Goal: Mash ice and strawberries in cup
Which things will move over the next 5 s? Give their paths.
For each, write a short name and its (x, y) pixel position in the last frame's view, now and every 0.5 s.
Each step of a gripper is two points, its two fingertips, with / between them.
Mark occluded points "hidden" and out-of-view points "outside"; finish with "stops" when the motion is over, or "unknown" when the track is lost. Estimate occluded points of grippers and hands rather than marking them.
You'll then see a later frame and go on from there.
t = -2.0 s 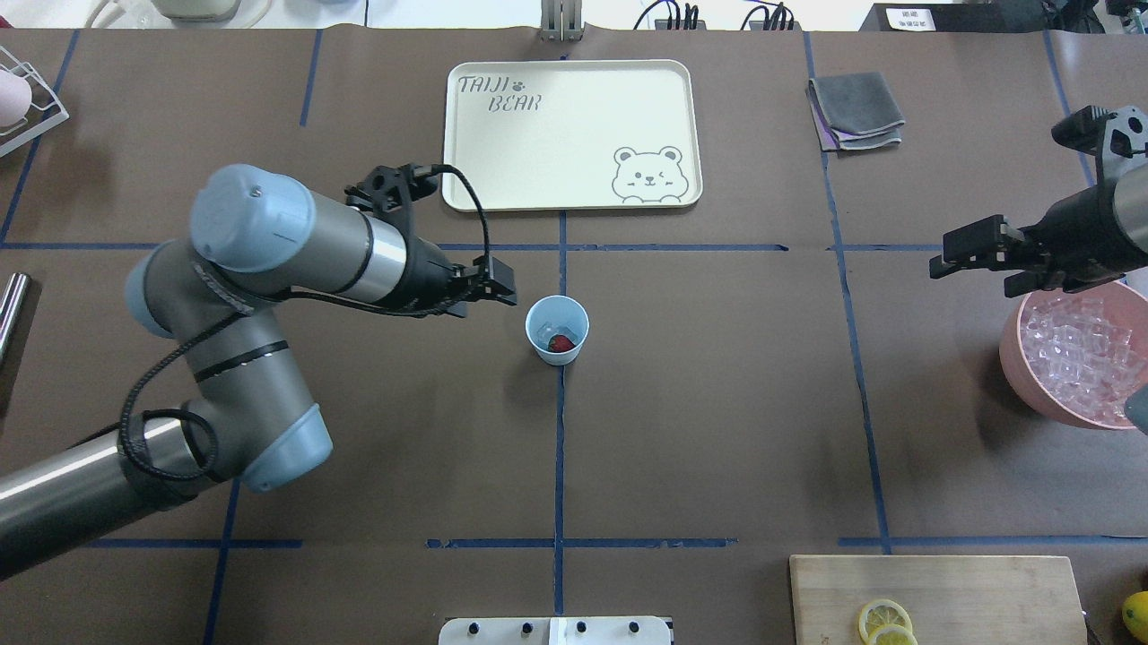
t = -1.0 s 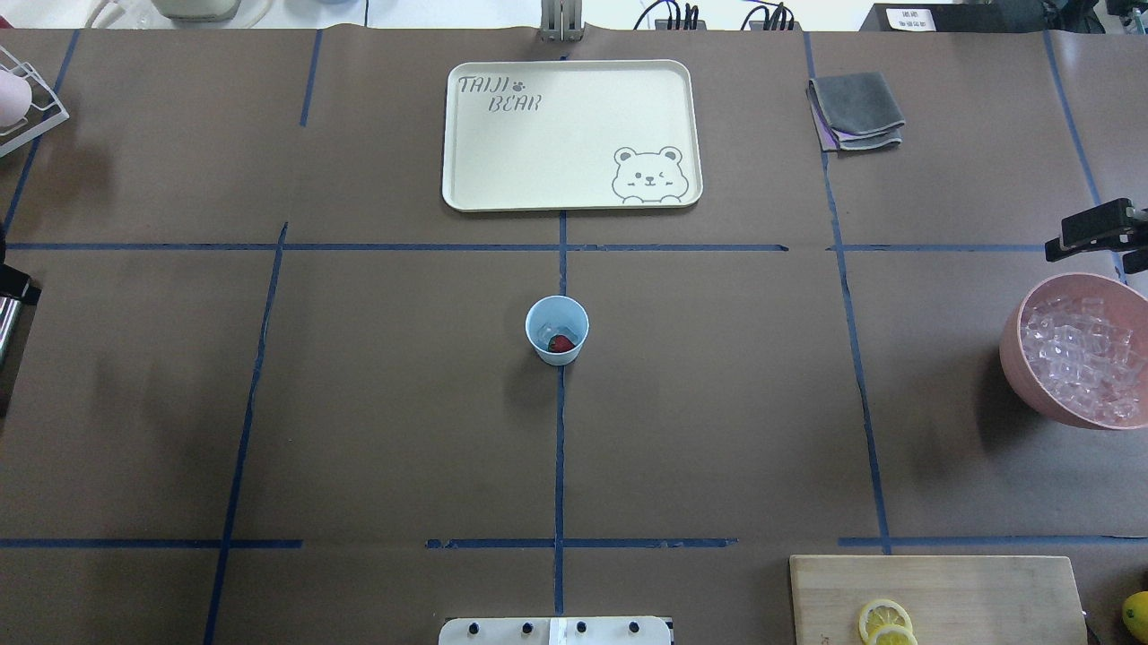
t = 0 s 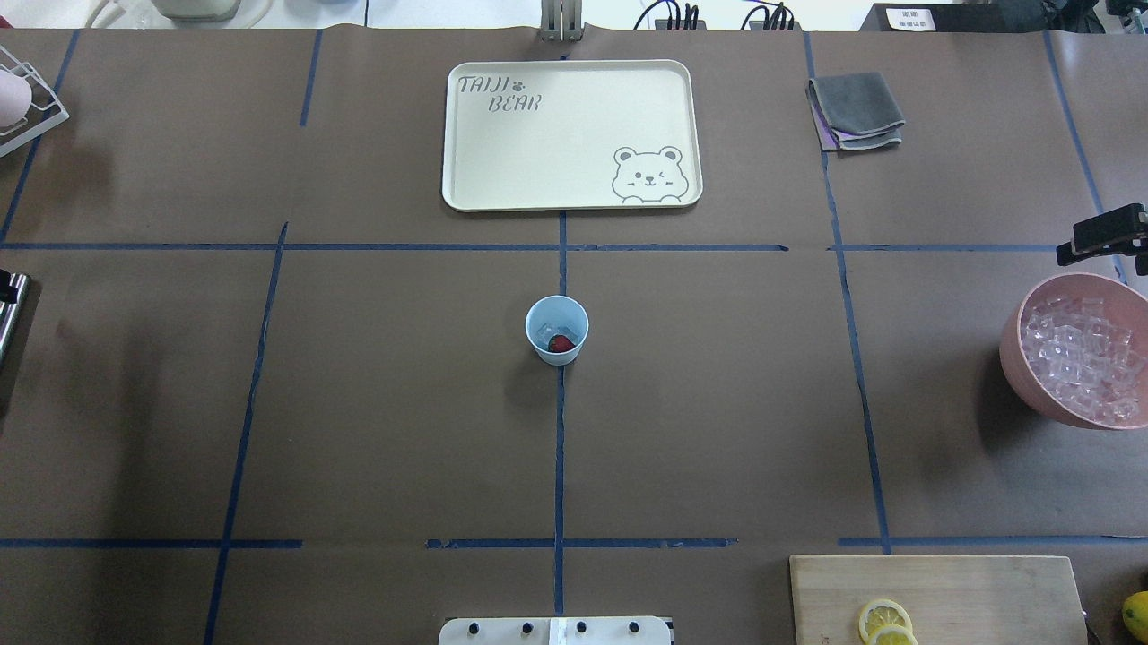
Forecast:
steel muddler with black tip: (4, 335) (4, 335) (31, 328) (63, 320) (241, 323) (475, 329) (549, 299) (571, 250) (573, 237) (571, 239) (567, 251)
robot's left gripper: outside/(22, 298) outside/(49, 310) (8, 317)/(39, 317) (43, 305)/(62, 305) (237, 278)/(254, 276) (497, 297)/(516, 297) (566, 236)/(586, 246) (580, 208)/(602, 220) (580, 188)/(602, 199) (575, 208)/(597, 220) (568, 217)/(589, 229)

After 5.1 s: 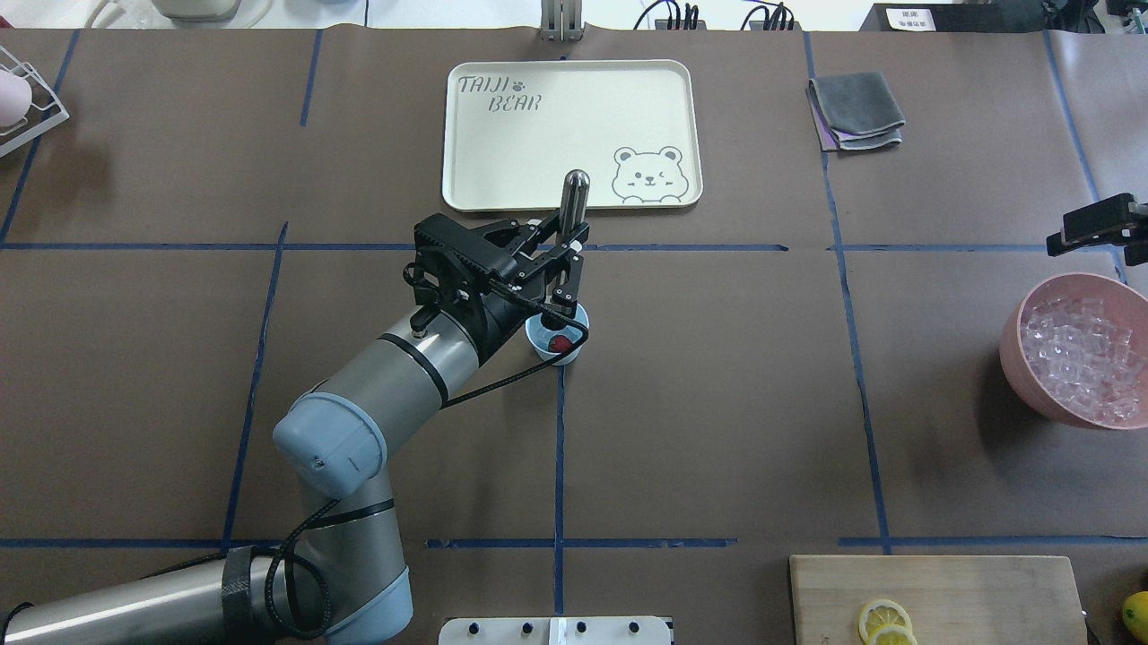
steel muddler with black tip: (567, 251) (566, 261) (567, 271) (569, 276) (581, 265) (584, 235) (476, 219) (369, 203) (202, 233) (57, 284) (23, 334)
robot's left gripper: (567, 218)/(588, 230) (567, 229)/(587, 241) (569, 241)/(588, 252) (570, 244)/(589, 256) (584, 235)/(605, 247) (608, 189)/(632, 205) (523, 165)/(546, 180) (341, 162)/(361, 173) (162, 186)/(183, 193) (47, 276)/(70, 278) (20, 319)/(42, 319)

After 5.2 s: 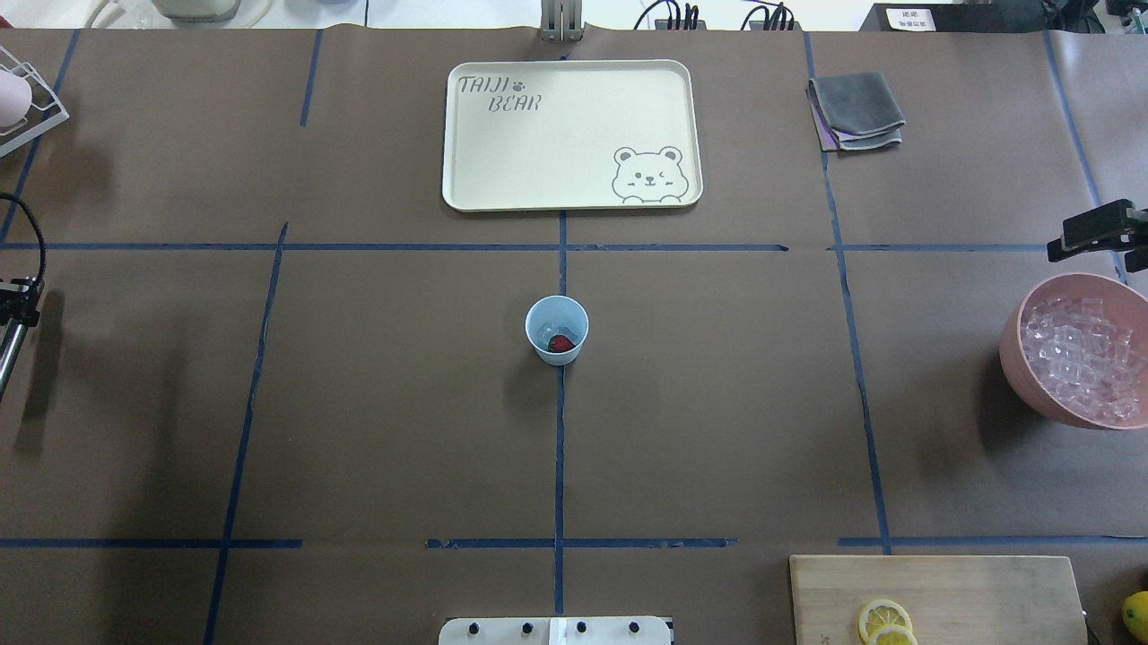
robot's left gripper: (19, 320)/(40, 320) (10, 314)/(31, 315) outside/(20, 322) outside/(19, 324) outside/(19, 324) outside/(38, 316) outside/(3, 265) outside outside outside outside
robot's right gripper: (1051, 254)/(1122, 263) (1050, 253)/(1121, 262) (1051, 253)/(1122, 262) (1052, 254)/(1122, 263) (1051, 254)/(1122, 263) (1051, 254)/(1122, 263) (1069, 259)/(1141, 267) outside outside stops

